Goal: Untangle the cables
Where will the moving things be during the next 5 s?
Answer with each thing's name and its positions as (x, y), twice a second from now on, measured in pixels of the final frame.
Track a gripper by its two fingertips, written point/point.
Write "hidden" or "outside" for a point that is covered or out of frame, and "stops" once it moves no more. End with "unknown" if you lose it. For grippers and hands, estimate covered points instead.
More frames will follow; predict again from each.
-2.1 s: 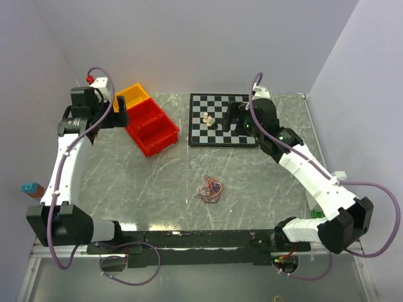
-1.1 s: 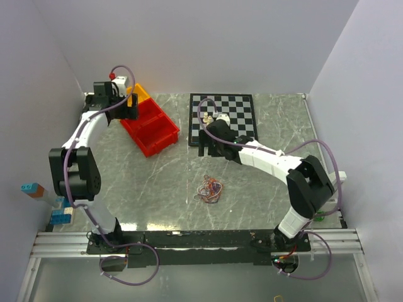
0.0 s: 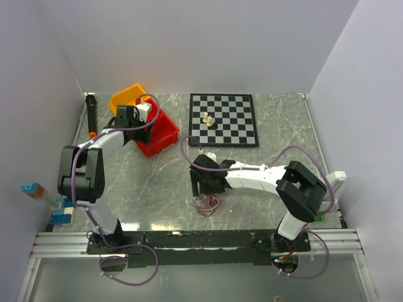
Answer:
yellow and red three-compartment bin: (145, 120) (145, 120) (146, 121) (146, 122) (148, 128) (155, 141) (166, 148) (167, 152) (166, 164) (170, 182) (187, 179)
tangle of orange and white cables: (206, 203) (205, 206) (205, 205) (205, 205) (205, 205) (205, 205) (205, 205) (205, 205) (208, 207) (213, 211) (218, 213)
thin dark purple cable: (207, 203) (206, 206) (206, 205) (206, 205) (206, 205) (206, 205) (206, 205) (206, 205) (208, 207) (214, 211) (219, 213)
robot's left gripper: (134, 132)/(150, 138) (142, 136)/(157, 143) (137, 111)/(154, 123) (143, 126)/(151, 133) (147, 136)/(152, 141) (157, 152)/(161, 157) (162, 158)/(172, 166) (161, 159)/(173, 167) (139, 134)/(154, 140) (128, 147)/(145, 153) (124, 152)/(141, 158)
robot's right gripper: (196, 194)/(213, 192) (196, 179)/(215, 178) (197, 172)/(216, 172) (200, 168)/(218, 168) (210, 170)/(226, 171) (209, 169)/(225, 170) (202, 171)/(219, 173) (192, 167)/(205, 170) (199, 167)/(203, 168) (213, 165)/(216, 164) (232, 168)/(235, 168)

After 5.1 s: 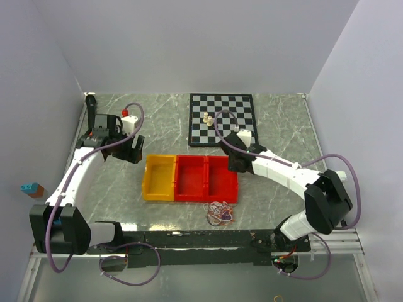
yellow and red three-compartment bin: (190, 178) (196, 177) (196, 177) (197, 177) (198, 177) (198, 177) (198, 177) (199, 175) (201, 172) stops
tangle of orange and white cables: (219, 213) (222, 213) (222, 213) (222, 213) (214, 217) (197, 221) (198, 217) (199, 216) (200, 213) stops
thin dark purple cable: (220, 213) (222, 213) (222, 213) (222, 214) (214, 216) (199, 219) (203, 215) (208, 212) (210, 210) stops
robot's left gripper: (124, 152)/(141, 159) (126, 155)/(142, 163) (133, 165)/(148, 174) (137, 167)/(151, 177) (138, 167)/(152, 176) (139, 166)/(153, 176) (139, 166)/(152, 176) (139, 166)/(152, 176) (143, 164)/(156, 173) stops
robot's right gripper: (235, 167)/(238, 167) (247, 160)/(250, 160) (240, 162)/(254, 165) (224, 204)/(240, 203) (205, 211)/(219, 208) (184, 214)/(195, 209) (219, 199)/(234, 198) (244, 192)/(245, 192) (245, 183)/(249, 184) (241, 193)/(251, 196) (239, 194)/(247, 198)

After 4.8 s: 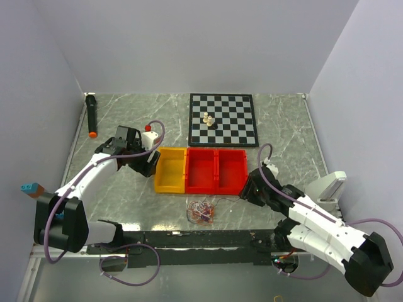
tangle of orange and white cables: (201, 212) (202, 211) (203, 210) (201, 211) (202, 211) (207, 210) (207, 211) (207, 212) (212, 212) (237, 205) (234, 209)
thin dark purple cable: (210, 209) (212, 209) (213, 210) (210, 210) (210, 210) (220, 210) (220, 211) (220, 211) (224, 208) (243, 196) (235, 202)
robot's left gripper: (141, 164)/(155, 173) (141, 164)/(154, 173) (140, 166)/(153, 175) (135, 162)/(152, 173) (161, 171)/(171, 189) (187, 189)/(190, 210) (205, 196)/(205, 211) (209, 200)/(208, 210) (194, 209)/(194, 209) (169, 199)/(168, 202) (175, 177)/(179, 195)
robot's right gripper: (240, 195)/(249, 198) (243, 196)/(244, 197) (250, 205)/(250, 205) (224, 203)/(224, 203) (232, 197)/(232, 197) (248, 207)/(248, 207) (247, 208)/(247, 208) (246, 207)/(246, 207) (246, 196)/(246, 196) (255, 178)/(255, 178) (230, 179)/(230, 179)

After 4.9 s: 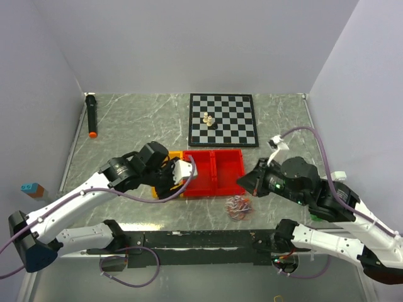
tangle of orange and white cables: (239, 208) (213, 215) (215, 222) (219, 226) (224, 227) (226, 229) stops
thin dark purple cable: (241, 202) (211, 201) (225, 212) (238, 214) (246, 212) (247, 213) (248, 212) (250, 208) (249, 208) (251, 206) (251, 202)
robot's left gripper: (176, 180)/(179, 197) (165, 175)/(172, 199) (176, 184)/(181, 206) (206, 194)/(207, 216) (217, 200)/(219, 220) (218, 205)/(220, 225) (219, 219)/(219, 219) (211, 217)/(211, 217) (219, 207)/(219, 220) (213, 223)/(213, 223) (185, 209)/(185, 209)
robot's right gripper: (235, 181)/(235, 181) (213, 183)/(213, 183) (238, 210)/(238, 210) (260, 196)/(260, 196) (263, 200)/(263, 200) (263, 200)/(263, 200) (263, 199)/(263, 199) (264, 194)/(264, 194) (261, 193)/(261, 193) (263, 192)/(263, 192) (267, 184)/(267, 184)

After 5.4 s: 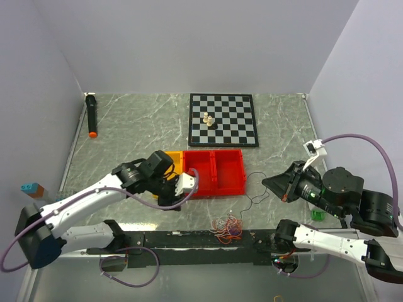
tangle of orange and white cables: (227, 228) (228, 228) (227, 229) (212, 223) (180, 215) (161, 210) (161, 206) (160, 206) (159, 205) stops
thin dark purple cable: (250, 199) (249, 201) (255, 203) (260, 196) (276, 179) (288, 162) (279, 150) (258, 143) (241, 138) (235, 137) (235, 154)
robot's left gripper: (181, 202)/(181, 211) (214, 213)/(212, 226) (225, 215)/(223, 227) (215, 224)/(215, 225) (170, 213)/(170, 213) (150, 209)/(150, 209) (152, 199)/(153, 200) (150, 198)/(150, 199) stops
robot's right gripper: (261, 180)/(261, 180) (258, 184)/(258, 184) (263, 185)/(263, 185) (269, 184)/(269, 184) (286, 169)/(286, 169) (321, 146)/(321, 146) (292, 132)/(292, 132) (261, 119)/(261, 119) (251, 116)/(251, 116) (244, 113)/(244, 113) (239, 121)/(239, 121)

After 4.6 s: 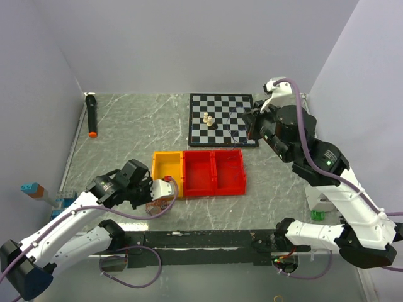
tangle of orange and white cables: (159, 205) (156, 207) (155, 208) (154, 208) (154, 208) (155, 191) (155, 197) (155, 205) (155, 206) (171, 201) (218, 222)
thin dark purple cable: (235, 138) (234, 159) (232, 169) (230, 173) (230, 175) (230, 175) hidden hidden hidden hidden (230, 175)
robot's left gripper: (148, 198)/(148, 199) (147, 200)/(147, 201) (147, 203)/(147, 203) (147, 204)/(147, 204) (151, 202)/(151, 203) (155, 181)/(155, 182) (156, 182)/(157, 183) (152, 192)/(152, 193) (154, 194)/(154, 195) (155, 189)/(155, 190) (155, 191)/(156, 203)
robot's right gripper: (244, 115)/(244, 115) (241, 124)/(241, 124) (239, 142)/(239, 142) (235, 160)/(235, 160) (219, 164)/(238, 162) (205, 173)/(224, 166) (189, 197)/(204, 185) (170, 195)/(182, 180) (163, 201)/(169, 190) (175, 198)/(175, 198) (210, 202)/(210, 202)

